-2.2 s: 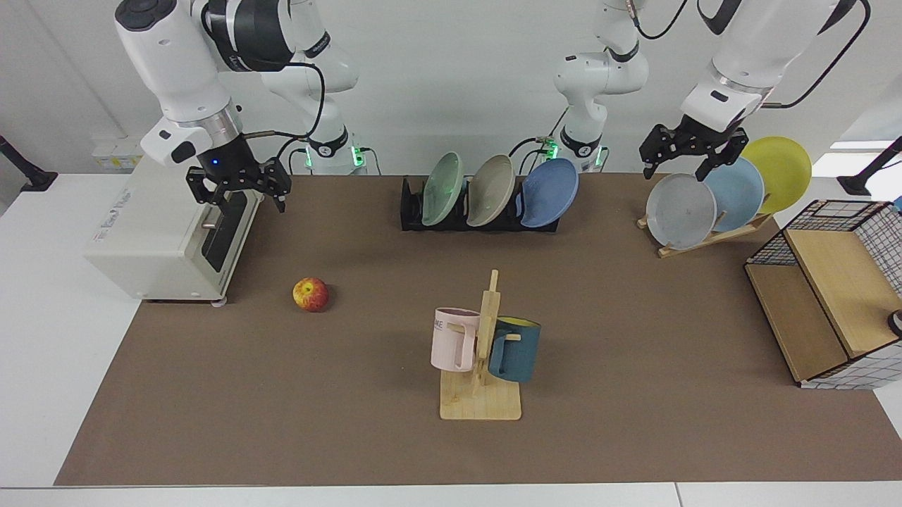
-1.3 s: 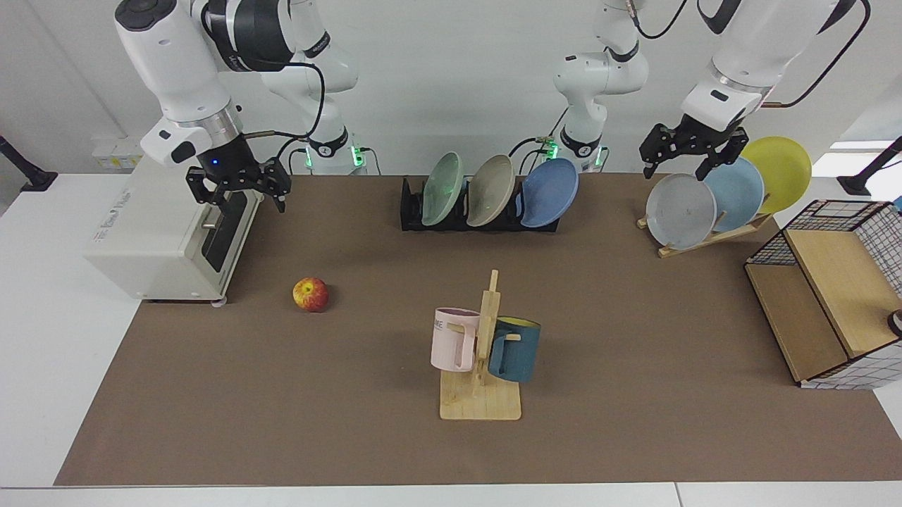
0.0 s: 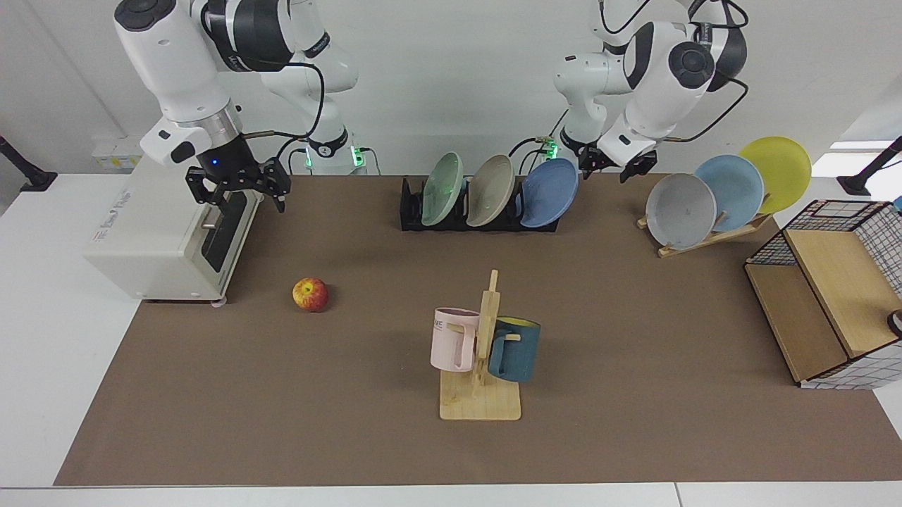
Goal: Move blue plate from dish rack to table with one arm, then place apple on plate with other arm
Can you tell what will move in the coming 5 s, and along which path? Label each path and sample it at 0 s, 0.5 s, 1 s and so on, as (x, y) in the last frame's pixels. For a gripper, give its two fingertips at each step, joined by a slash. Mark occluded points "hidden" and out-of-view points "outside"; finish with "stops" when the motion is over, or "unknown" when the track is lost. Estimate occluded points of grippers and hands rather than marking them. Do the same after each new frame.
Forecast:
blue plate: (548, 193) (548, 193) (547, 192) (546, 188) (564, 188) (575, 207) (541, 241) (505, 268) (489, 271) (482, 276) (482, 276)
robot's left gripper: (585, 178)/(619, 180) (561, 185)/(593, 189) (557, 187)/(573, 190) (562, 185)/(567, 186) (582, 180)/(588, 181) (603, 197)/(608, 197) (569, 241)/(573, 241) (527, 264)/(531, 265) (507, 259)/(527, 263) (538, 245)/(571, 251) (606, 194)/(653, 196)
robot's right gripper: (232, 217)/(281, 211) (232, 217)/(281, 211) (232, 217)/(281, 211) (232, 217)/(281, 211) (232, 217)/(281, 211) (232, 217)/(281, 211) (239, 218)/(288, 212) (268, 255)/(312, 248) (279, 290)/(320, 284) (289, 299)/(327, 295) (300, 304)/(331, 301)

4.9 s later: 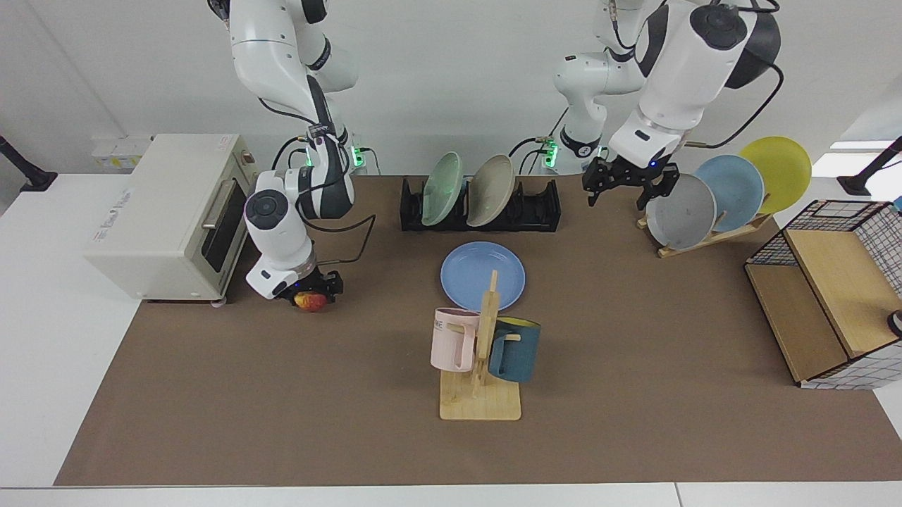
red-yellow apple: (310, 294) (315, 287) (337, 266) (386, 246) (433, 238) (472, 246) (482, 261) stops
robot's left gripper: (594, 203)/(640, 206) (626, 177)/(676, 179) (657, 173)/(707, 174) (685, 174)/(734, 172) stops
robot's right gripper: (297, 303)/(332, 300) (302, 302)/(332, 299) (315, 272)/(348, 269) (371, 252)/(404, 252) (416, 244)/(448, 245) (456, 252)/(486, 255) (468, 269)/(498, 271) (466, 277)/(494, 279) (460, 268)/(497, 271) (420, 270)/(462, 268) (338, 276)/(384, 270)

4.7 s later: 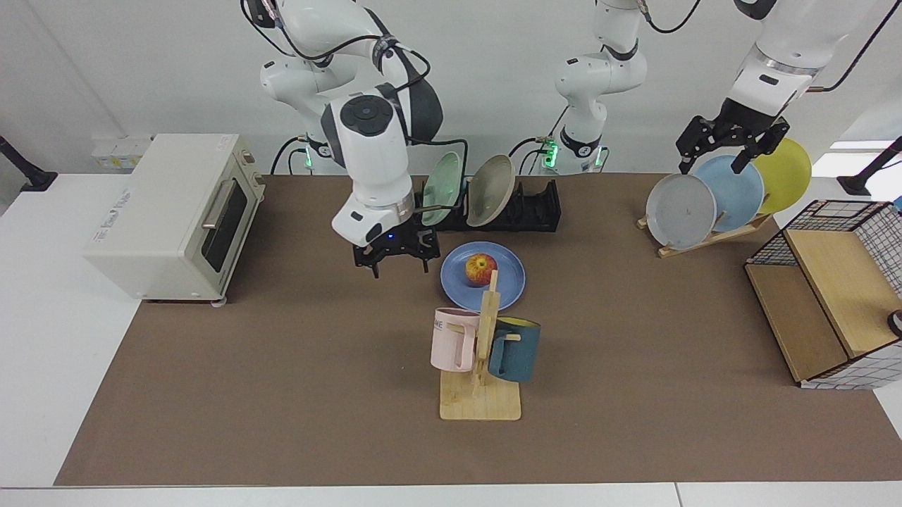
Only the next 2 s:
robot's right gripper: (381, 275)/(427, 270) (303, 272)/(351, 265) (274, 239)/(325, 231) (237, 216)/(288, 210) (221, 207)/(272, 203)

